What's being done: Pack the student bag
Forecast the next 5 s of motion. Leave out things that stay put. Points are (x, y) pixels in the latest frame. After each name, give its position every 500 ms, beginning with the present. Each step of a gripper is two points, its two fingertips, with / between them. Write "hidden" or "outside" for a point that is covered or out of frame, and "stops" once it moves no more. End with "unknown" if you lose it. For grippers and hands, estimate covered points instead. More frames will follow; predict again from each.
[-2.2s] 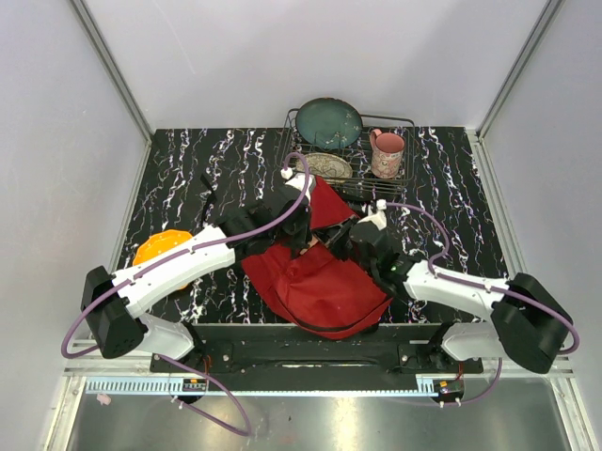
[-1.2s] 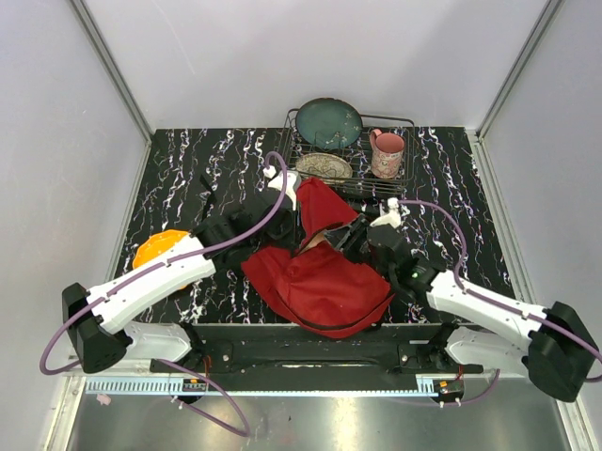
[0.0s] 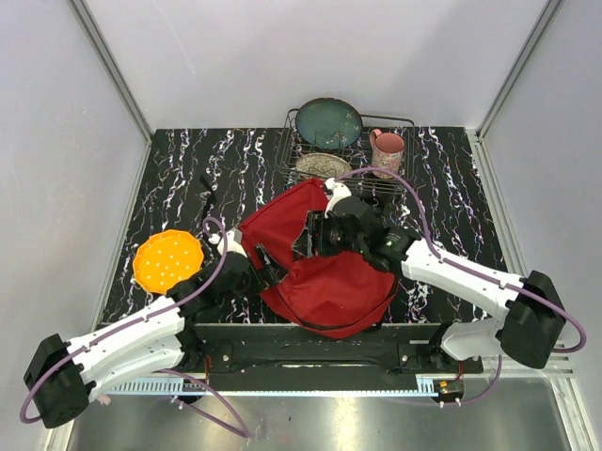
robot's left gripper: (263, 280)/(286, 270) (271, 278)/(284, 273) (266, 277)/(279, 271) (265, 279)/(279, 273) (267, 278)/(277, 274) (265, 278)/(279, 272) (268, 274)/(289, 262) (281, 265)/(283, 263) (275, 262)/(275, 262) (265, 264)/(265, 264) (269, 267)/(284, 256)
robot's right gripper: (294, 247)/(309, 244) (293, 254)/(304, 252) (292, 254)/(301, 252) (290, 257)/(296, 256) (284, 258)/(291, 257) (289, 258)/(289, 258) (298, 253)/(298, 253) (299, 254)/(299, 254) (306, 249)/(306, 249) stops

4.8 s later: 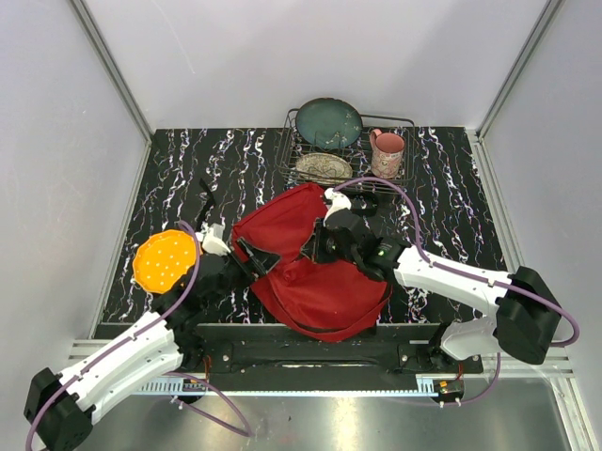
red backpack: (311, 262) (319, 258) (316, 260) (311, 263) (307, 264) (303, 265) (301, 266) (295, 264) (290, 263) stops
robot's left gripper: (264, 266)/(279, 256) (283, 271)/(283, 271) (277, 269)/(277, 269) (266, 274)/(266, 274) (258, 275)/(258, 275) (253, 275)/(253, 275) (253, 274)/(253, 274) (248, 256)/(248, 256) (238, 252)/(238, 252) stops
robot's right gripper: (303, 249)/(303, 249) (304, 250)/(304, 250) (322, 239)/(322, 239) (327, 235)/(327, 235) (341, 224)/(341, 224) (346, 229)/(346, 229) (351, 225)/(351, 225) (358, 227)/(358, 227) (375, 219)/(375, 219) (356, 212)/(370, 217) (319, 230)/(332, 237)

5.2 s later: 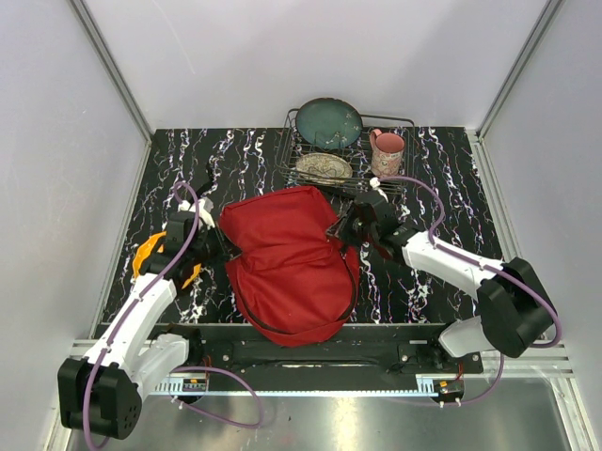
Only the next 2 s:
robot's left gripper: (240, 251)/(240, 251) (242, 251)/(242, 251) (224, 246)/(249, 239) (207, 247)/(235, 238) (190, 249)/(220, 237)
robot's right gripper: (328, 232)/(328, 232) (343, 228)/(343, 228) (360, 218)/(386, 230) (383, 217)/(412, 230) (399, 208)/(429, 220)

